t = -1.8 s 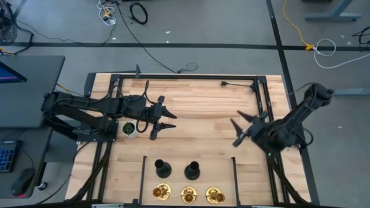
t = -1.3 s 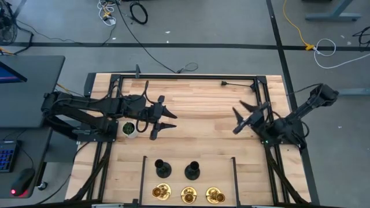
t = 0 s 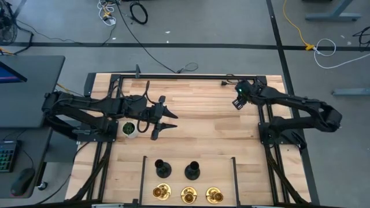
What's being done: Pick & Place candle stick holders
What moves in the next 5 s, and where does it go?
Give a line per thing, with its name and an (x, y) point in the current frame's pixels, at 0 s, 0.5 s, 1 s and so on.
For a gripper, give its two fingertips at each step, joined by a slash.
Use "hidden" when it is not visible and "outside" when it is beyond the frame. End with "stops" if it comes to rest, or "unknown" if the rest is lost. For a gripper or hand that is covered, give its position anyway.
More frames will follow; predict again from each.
black candlestick holder: (239, 86) (239, 86) (239, 86) (239, 86) (240, 89) (240, 88) (240, 87) (240, 86) (237, 89) (230, 108) (225, 135)
robot's left gripper: (178, 118)/(177, 126) (178, 119)/(177, 126) (178, 118)/(177, 126) (178, 119)/(177, 126) (178, 119)/(176, 126) (178, 119)/(176, 126) (178, 119)/(176, 126) (178, 119)/(176, 126) (178, 119)/(177, 126) (178, 114)/(178, 121) (160, 111)/(160, 118)
robot's right gripper: (241, 96)/(247, 92) (240, 91)/(245, 86) (240, 90)/(244, 84) (241, 90)/(244, 84) (240, 91)/(241, 89) (241, 88)/(241, 88) (243, 88)/(243, 88) (242, 85)/(242, 85) (235, 87)/(235, 87) (222, 104)/(222, 104) (221, 135)/(221, 134)

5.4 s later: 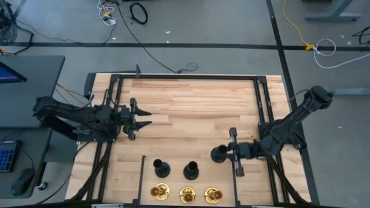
black candlestick holder: (219, 154) (219, 169) (218, 171) (216, 172) stops
robot's left gripper: (153, 115)/(153, 122) (149, 120)/(148, 128) (149, 122)/(148, 129) (148, 118)/(149, 124) (149, 121)/(149, 127) (149, 120)/(149, 126) (149, 120)/(149, 126) (149, 120)/(149, 127) (148, 117)/(149, 123) (144, 113)/(145, 119) (141, 110)/(142, 117)
robot's right gripper: (214, 153)/(214, 153) (214, 170)/(214, 170) (211, 174)/(211, 174) (211, 172)/(211, 172) (208, 174)/(208, 174) (208, 174)/(208, 171) (211, 175)/(210, 166) (215, 168)/(215, 160) (227, 148)/(226, 141) (229, 125)/(229, 119) (247, 106)/(248, 104)

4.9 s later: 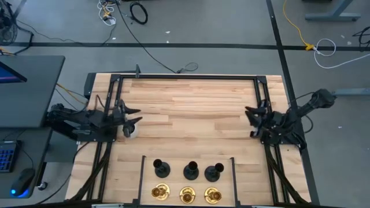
robot's left gripper: (142, 111)/(143, 117) (139, 107)/(141, 114) (145, 123)/(144, 130) (145, 118)/(144, 124) (145, 119)/(145, 125) (146, 115)/(146, 122) stops
robot's right gripper: (243, 111)/(244, 108) (254, 99)/(254, 98) (242, 124)/(242, 124) (237, 116)/(237, 116) (233, 111)/(233, 111) (229, 118)/(229, 118) stops

